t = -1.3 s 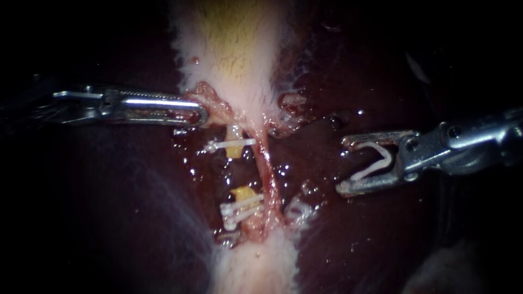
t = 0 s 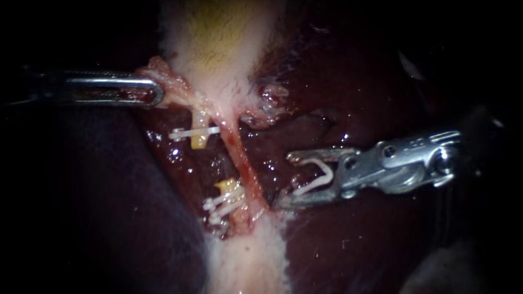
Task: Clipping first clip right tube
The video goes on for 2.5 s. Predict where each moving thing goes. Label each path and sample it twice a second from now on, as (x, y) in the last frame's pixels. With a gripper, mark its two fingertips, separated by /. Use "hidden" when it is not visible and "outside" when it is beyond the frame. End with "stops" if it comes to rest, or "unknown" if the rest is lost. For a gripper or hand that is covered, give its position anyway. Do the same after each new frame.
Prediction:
white surgical clip: (315, 176) (287, 186) (260, 196) (243, 210) (244, 227) (243, 238)
pink tissue tube: (241, 163) (236, 165) (231, 166) (230, 170) (233, 178) (231, 181)
right gripper: (288, 157)/(275, 204) (263, 169)/(250, 215) (237, 181)/(224, 226) (223, 195)/(210, 240) (225, 212)/(212, 256) (226, 222)/(212, 265)

